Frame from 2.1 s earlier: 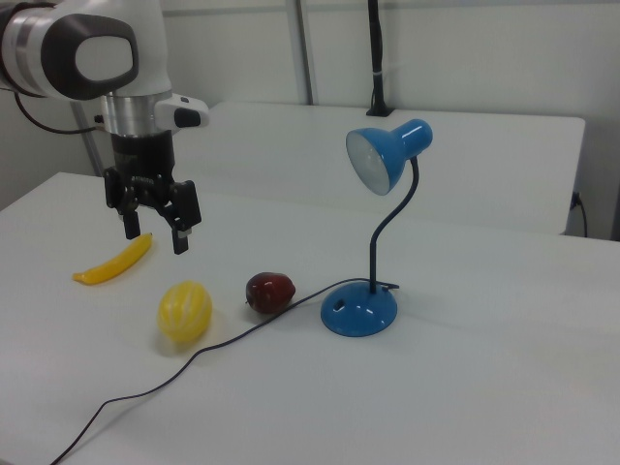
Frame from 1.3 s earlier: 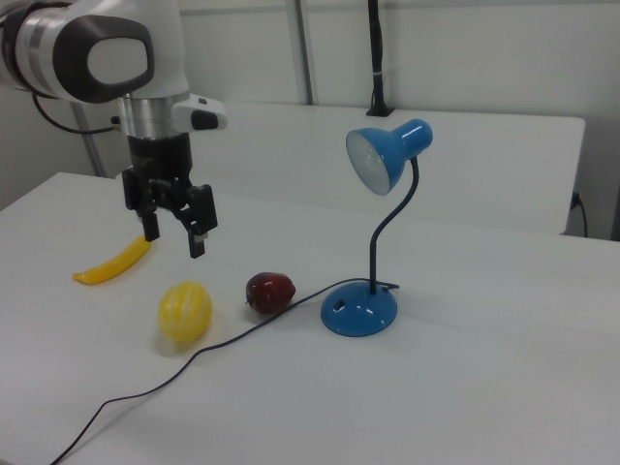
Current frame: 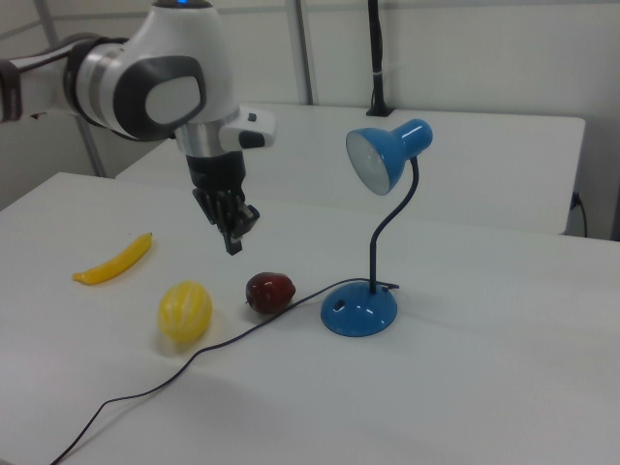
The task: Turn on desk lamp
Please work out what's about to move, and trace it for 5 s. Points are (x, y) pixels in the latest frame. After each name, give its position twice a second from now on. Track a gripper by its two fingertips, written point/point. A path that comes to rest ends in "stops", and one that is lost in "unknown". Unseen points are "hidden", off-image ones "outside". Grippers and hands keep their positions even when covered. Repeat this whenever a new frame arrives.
gripper: (237, 251)/(237, 251) (298, 267)/(297, 267) (332, 286)/(332, 286) (341, 290)/(341, 290) (343, 290)/(343, 290) (335, 296)/(334, 295) (341, 293)/(341, 293) (342, 295)/(342, 295) stops

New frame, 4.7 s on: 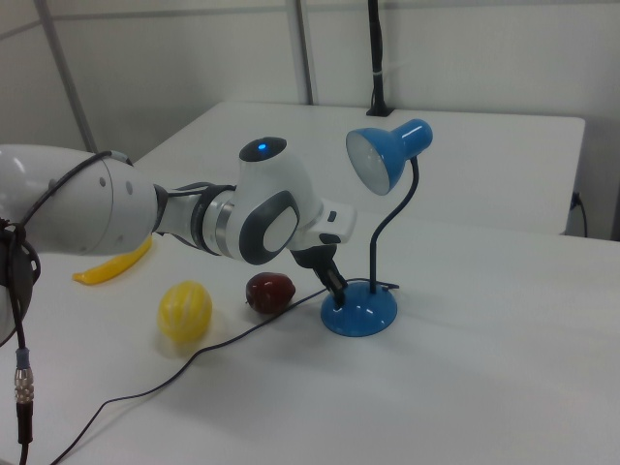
gripper: (343, 299)/(343, 299) (343, 299)/(343, 299) (347, 299)/(347, 299) (348, 299)/(348, 299) (343, 288)/(343, 287) (284, 266)/(283, 266) (207, 258)/(207, 258) (183, 257)/(170, 254) (214, 242)/(167, 233) (216, 241)/(169, 232) (211, 246)/(164, 236)

